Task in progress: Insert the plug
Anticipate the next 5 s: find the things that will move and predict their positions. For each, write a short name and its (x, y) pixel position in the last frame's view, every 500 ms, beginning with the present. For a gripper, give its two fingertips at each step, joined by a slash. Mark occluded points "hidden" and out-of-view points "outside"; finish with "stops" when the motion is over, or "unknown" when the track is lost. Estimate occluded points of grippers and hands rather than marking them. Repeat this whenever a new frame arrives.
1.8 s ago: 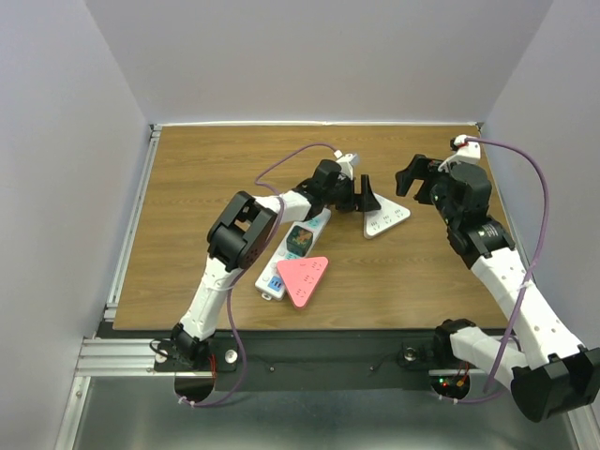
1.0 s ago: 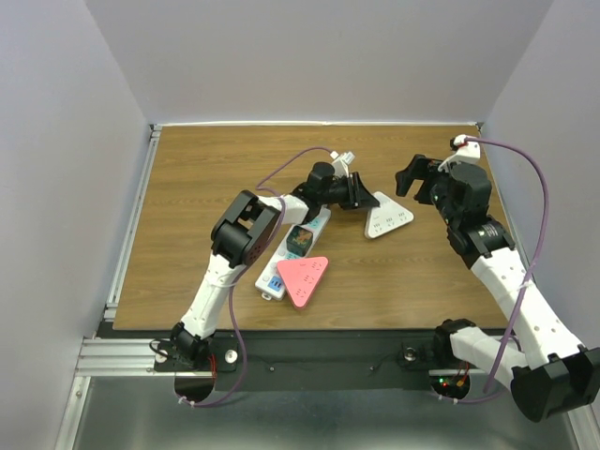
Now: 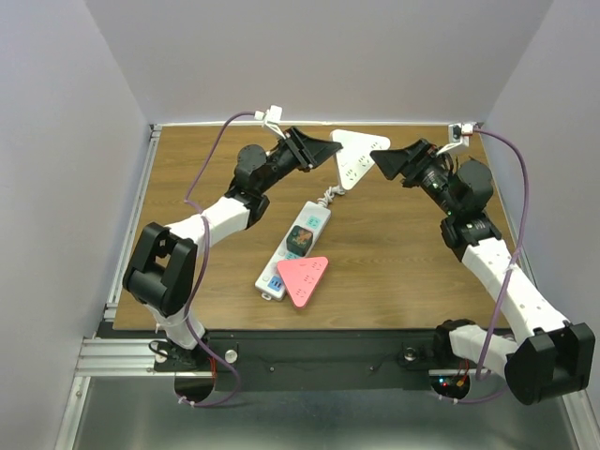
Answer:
white triangular plug adapter: (357, 156) (359, 151) (373, 160) (380, 166) (375, 170) (365, 183) (351, 206) (348, 207) (336, 218) (331, 220) (330, 221)
robot's left gripper: (335, 144)/(340, 143) (336, 139)/(339, 138) (352, 149)/(355, 148) (357, 153)/(358, 152) (332, 176)/(340, 174) (291, 186)/(303, 184) (295, 199)/(308, 199) stops
robot's right gripper: (372, 151)/(388, 155) (367, 156)/(381, 155) (370, 154)/(382, 148) (374, 156)/(378, 153) (373, 159)/(375, 160) (357, 176)/(359, 179) (345, 201)/(346, 206) (341, 202)/(341, 207) (331, 214)/(331, 219) (326, 217)/(326, 222) (324, 216)/(325, 221)

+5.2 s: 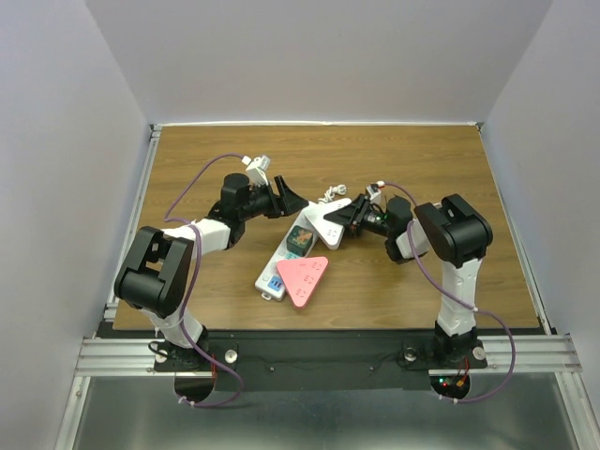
white triangular plug adapter: (329, 221) (329, 221) (328, 220) (325, 217) (324, 212) (323, 210) (326, 211) stops
pink triangular plug adapter: (302, 278) (302, 278) (304, 278) (307, 273) (308, 268) stops
dark green cube adapter: (299, 240) (299, 240) (300, 240) (300, 237) (300, 233) (300, 229) stops
robot's left gripper: (294, 203)/(308, 202) (295, 201)/(310, 200) (298, 212)/(313, 212) (298, 213)/(312, 213) (299, 212)/(310, 212) (300, 207)/(312, 207) stops
robot's right gripper: (324, 216)/(325, 221) (324, 216)/(325, 221) (323, 215)/(324, 219) (321, 212)/(323, 217) (320, 210)/(322, 215) (321, 206)/(325, 211) (325, 204)/(335, 214) (332, 201)/(345, 211) (344, 188)/(360, 197) (350, 176)/(368, 183) (358, 171)/(378, 177)

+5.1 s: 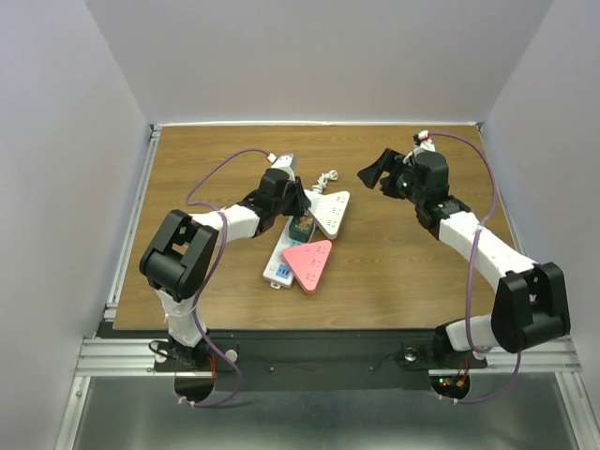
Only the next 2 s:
robot's left gripper: (303, 206)/(309, 206) (293, 207)/(310, 206) (253, 182)/(277, 177) (224, 175)/(254, 168) (211, 181)/(242, 173)
robot's right gripper: (359, 172)/(379, 179) (361, 171)/(384, 179) (367, 172)/(392, 179) (378, 173)/(405, 181) (386, 172)/(414, 181)

